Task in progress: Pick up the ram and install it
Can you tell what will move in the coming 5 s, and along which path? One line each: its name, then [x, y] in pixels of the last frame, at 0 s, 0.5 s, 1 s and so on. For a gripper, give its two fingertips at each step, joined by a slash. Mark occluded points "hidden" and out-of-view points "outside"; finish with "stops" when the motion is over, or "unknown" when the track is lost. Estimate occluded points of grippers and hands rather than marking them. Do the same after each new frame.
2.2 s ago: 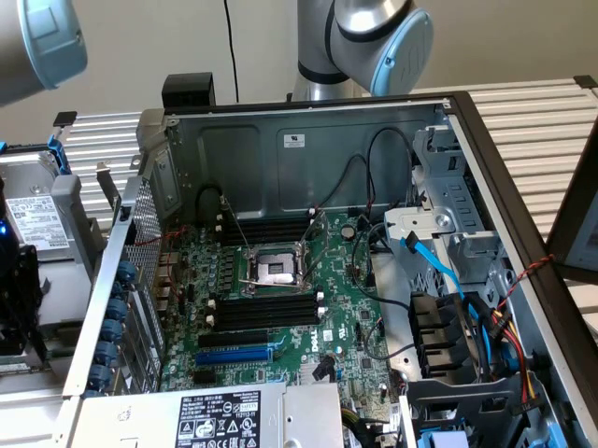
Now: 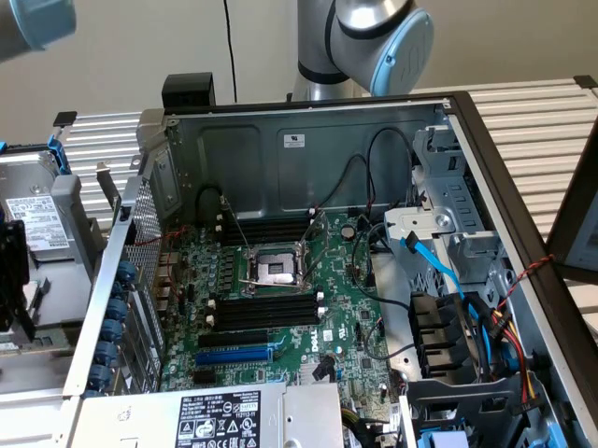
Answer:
green RAM stick: [0, 340] [0, 324] [0, 309] [0, 294] [0, 274] [0, 254] [0, 234] [0, 222] [0, 212] [0, 202] [0, 192]
black robot gripper: [0, 331]/[2, 326] [0, 317]/[2, 311] [0, 303]/[2, 297] [0, 288]/[2, 283] outside outside outside outside outside outside outside

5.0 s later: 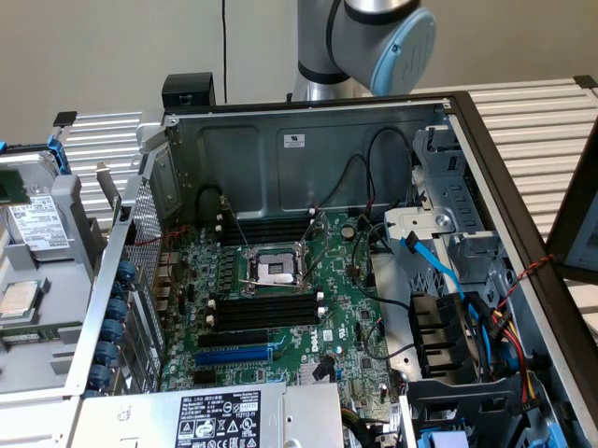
green RAM stick: [0, 192] [8, 188] [16, 183] [24, 178] [45, 176] [71, 173] [96, 171] [120, 169] [144, 167] [168, 165] [192, 163]
black robot gripper: outside outside outside [45, 175]/[47, 170] [65, 174]/[67, 168] [90, 172]/[92, 166] [115, 170]/[117, 164] [140, 168]/[141, 163] [164, 167]/[165, 161] [189, 165]/[190, 160] [213, 163]/[214, 157]

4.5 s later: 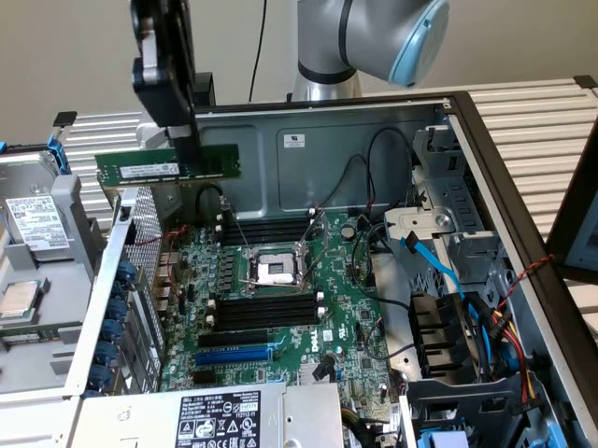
green RAM stick: [168, 165] [192, 163] [216, 161] [237, 159] [244, 159] [246, 160] [247, 166] [250, 177] [256, 186] [263, 194] [268, 201]
black robot gripper: [189, 165]/[190, 160] [213, 163]/[214, 157] [237, 160]/[238, 155] [258, 159]/[259, 153] [266, 158]/[267, 152] [268, 159]/[269, 154] [269, 164]/[269, 159] [271, 175]/[271, 170] [276, 184]/[276, 179] [282, 192]/[282, 186] [288, 199]/[288, 193]

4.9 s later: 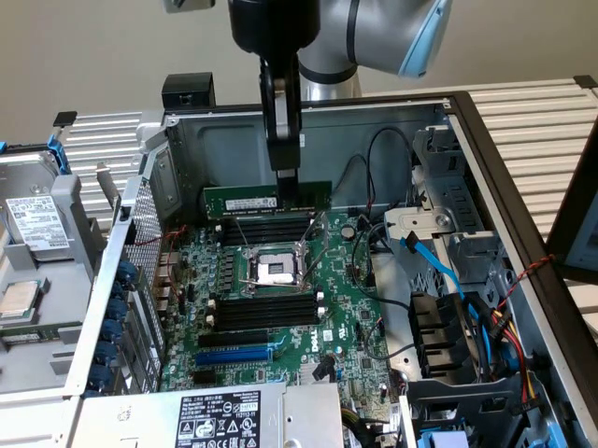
green RAM stick: [268, 200] [269, 204] [269, 207] [270, 210] [267, 216] [264, 223] [261, 230] [260, 236] [262, 240] [265, 247] [268, 254]
black robot gripper: [288, 198]/[288, 192] [288, 202]/[288, 196] [288, 205]/[288, 200] [288, 208]/[288, 202] [285, 214]/[285, 208] [281, 220]/[281, 215] [278, 227]/[278, 222] [277, 233]/[277, 228] [278, 237]/[278, 231] [280, 245]/[280, 239] [283, 252]/[283, 246]

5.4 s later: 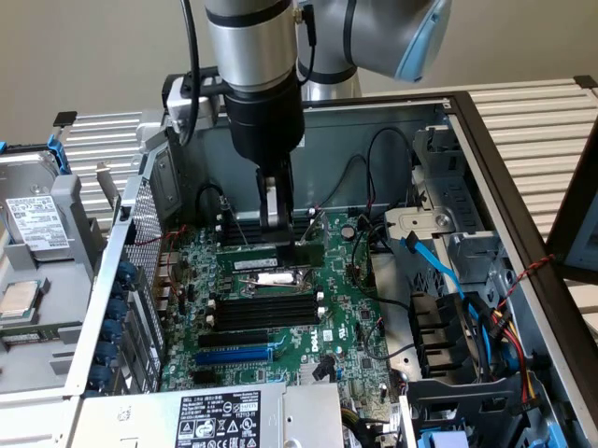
green RAM stick: [271, 259] [272, 271] [273, 283] [274, 294] [274, 297] [273, 299] [271, 300] [269, 300] stops
black robot gripper: [286, 258]/[286, 252] [287, 270]/[287, 264] [288, 281]/[288, 275] [289, 292]/[289, 287] [289, 294]/[289, 289] [288, 296]/[288, 290] [287, 297]/[287, 291] [284, 298]/[284, 293] stops

